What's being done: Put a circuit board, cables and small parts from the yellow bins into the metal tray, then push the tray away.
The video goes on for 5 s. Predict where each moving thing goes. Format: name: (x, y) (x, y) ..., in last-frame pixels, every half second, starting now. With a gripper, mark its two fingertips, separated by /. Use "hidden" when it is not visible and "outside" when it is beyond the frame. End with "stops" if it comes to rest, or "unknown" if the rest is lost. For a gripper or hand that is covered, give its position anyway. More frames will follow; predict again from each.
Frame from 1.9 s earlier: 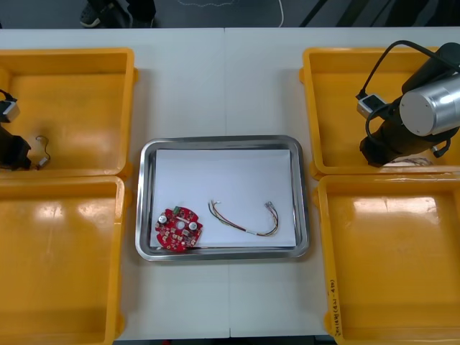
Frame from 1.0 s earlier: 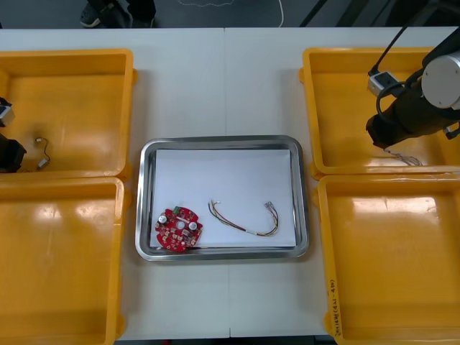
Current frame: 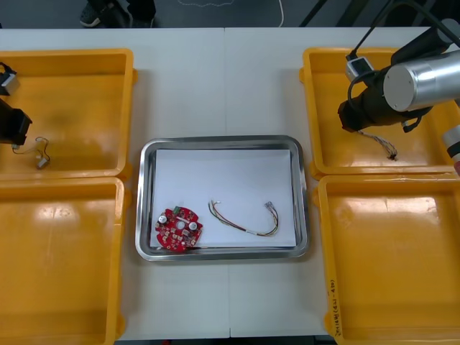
small white component with thin wire: (25, 148) (21, 134) (24, 114) (57, 101) (122, 112) (176, 141) (190, 169) (188, 174) (187, 178) stops
robot's left gripper: (27, 141)/(22, 140) (20, 128)/(15, 128) (16, 112)/(11, 114) (40, 92)/(35, 93) (116, 107)/(111, 108) (170, 143)/(165, 144) (187, 161)/(183, 161) (181, 170)/(176, 169) (187, 175)/(166, 171) (180, 176)/(157, 172) (174, 136)/(149, 133)
robot's right gripper: (347, 119)/(347, 119) (344, 121)/(349, 119) (339, 121)/(357, 113) (357, 128)/(371, 114) (362, 141)/(373, 127) (362, 141)/(374, 127) (362, 142)/(374, 129) (368, 135)/(368, 135) (368, 136)/(368, 135) (366, 131)/(369, 129) (361, 132)/(373, 118)

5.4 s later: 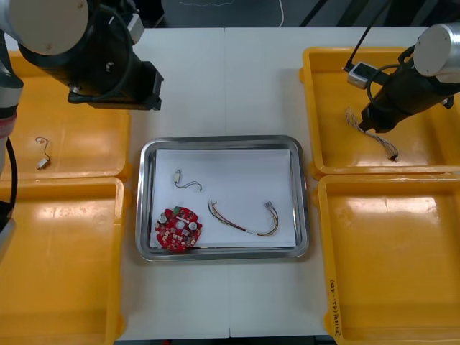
black-and-white twisted cable: (372, 136) (372, 136) (372, 136) (372, 137) (373, 139) (374, 139) (368, 132) (344, 132) (307, 137) (272, 154) (255, 169)
robot's left gripper: (159, 107)/(134, 106) (111, 83)/(85, 86) (72, 101)/(47, 105) (50, 112)/(27, 112) (42, 122)/(22, 115) (42, 143)/(22, 136) (45, 152)/(25, 145) (56, 155)/(38, 149) (60, 160)/(41, 153) (60, 166)/(42, 159) (56, 165)/(45, 161)
robot's right gripper: (359, 128)/(371, 114) (357, 139)/(368, 125) (354, 143)/(365, 128) (360, 135)/(360, 135) (361, 136)/(361, 136) (368, 134)/(368, 134) (360, 126)/(360, 126) (343, 126)/(343, 126) (298, 136)/(298, 136) (262, 154)/(263, 154) (247, 170)/(247, 170)

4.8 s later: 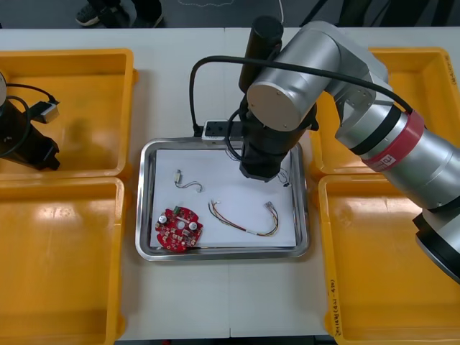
small white component with thin wire: (43, 154) hidden (34, 149) (15, 124) (28, 101) (85, 93) (149, 116) (166, 146) hidden hidden hidden
black-and-white twisted cable: (258, 165) (249, 174) (247, 178) stops
robot's left gripper: (60, 166)/(42, 159) (51, 163)/(47, 162) (46, 158)/(42, 157) (30, 131)/(25, 130) (41, 106)/(35, 107) (96, 98)/(90, 99) (161, 123)/(155, 124) (180, 156)/(174, 156) (188, 171)/(182, 171) (193, 175)/(188, 174) (200, 175)/(178, 174)
robot's right gripper: (250, 166)/(250, 165) (241, 176)/(241, 176) (238, 184)/(239, 174) (234, 188)/(236, 167) (253, 181)/(257, 161) (287, 170)/(295, 152) (308, 169)/(321, 152) (359, 182)/(376, 168) (388, 198)/(407, 187) (390, 216)/(414, 212) (389, 220)/(414, 219)

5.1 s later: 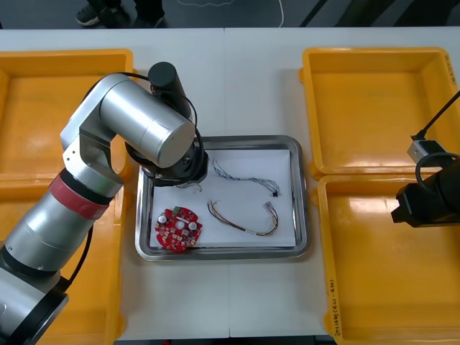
robot's left gripper: (199, 177)/(176, 175) (193, 161)/(168, 159) (177, 122)/(152, 122) (116, 101)/(89, 104) (51, 111)/(24, 109) (27, 156)/outside (15, 175)/outside (8, 192)/outside stops
robot's right gripper: (390, 220)/(415, 218) (389, 216)/(414, 215) (388, 215)/(413, 215) (388, 215)/(413, 215) (387, 215)/(412, 215) (386, 216)/(411, 216) (372, 223)/(396, 216) (323, 229)/(342, 214) (285, 239)/(295, 214) (257, 243)/(260, 216) (236, 256)/(236, 229)

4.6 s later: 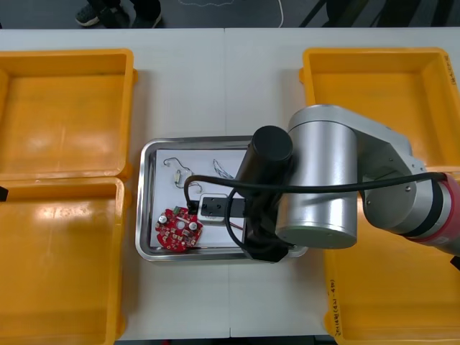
small white component with thin wire: (186, 182) (186, 182) (186, 182) (186, 182) (186, 182) (185, 182) (185, 181) (184, 172) (186, 150) (187, 133) (189, 116)
small white component with thin wire: (180, 170) (180, 170) (180, 170) (180, 170) (180, 170) (179, 170) (177, 169) (177, 161) (180, 140) (181, 123) (184, 106)
black-and-white twisted cable: (247, 178) (247, 178) (247, 178) (247, 178) (247, 178) (245, 178) (244, 176) (244, 166) (244, 146) (244, 131) (245, 115)
metal tray lined with white paper: (223, 198) (223, 198) (223, 198) (223, 198) (223, 198) (222, 197) (221, 195) (221, 185) (221, 164) (221, 145) (220, 126)
red circuit board: (178, 229) (178, 229) (178, 229) (178, 229) (178, 229) (178, 229) (178, 228) (178, 218) (178, 193) (178, 172) (179, 152)
multicoloured cable: (243, 220) hidden hidden (243, 220) (243, 220) (243, 219) (242, 217) (242, 207) (242, 184) (240, 167) (240, 150)
robot's right gripper: (252, 246)/(255, 219) (234, 257)/(234, 230) (228, 264)/(226, 238) (226, 270)/(223, 245) (225, 272)/(223, 247) (224, 263)/(223, 251) (224, 258)/(223, 249) (224, 245)/(223, 238) (225, 219)/(225, 212) (221, 198)/(221, 192) (220, 181)/(220, 175)

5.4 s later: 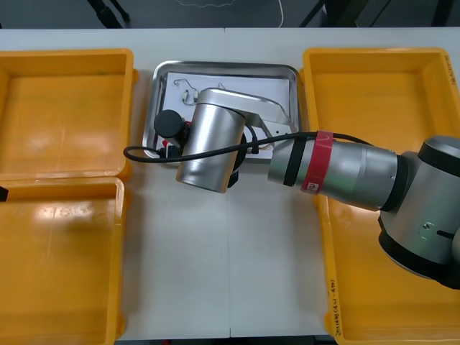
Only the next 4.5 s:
small white component with thin wire: (193, 101) (191, 85) (195, 71) (194, 63) (195, 58) stops
small white component with thin wire: (188, 91) (185, 76) (190, 62) (189, 54) (190, 49) stops
black-and-white twisted cable: (247, 101) (244, 84) (247, 71) (246, 64) (247, 60) stops
metal tray lined with white paper: (222, 111) (221, 95) (224, 79) (222, 72) (223, 67) stops
red circuit board: (183, 135) (181, 119) (184, 101) (183, 94) (184, 89) stops
multicoloured cable: (242, 134) (240, 116) (242, 100) (240, 93) (241, 88) stops
robot's right gripper: (222, 164)/(223, 159) (221, 145)/(221, 139) (222, 128)/(222, 123) (219, 117)/(219, 112) (221, 112)/(222, 108) (217, 115)/(218, 103) (218, 120)/(219, 99) (218, 123)/(219, 102) (221, 130)/(224, 108) (234, 146)/(243, 124)

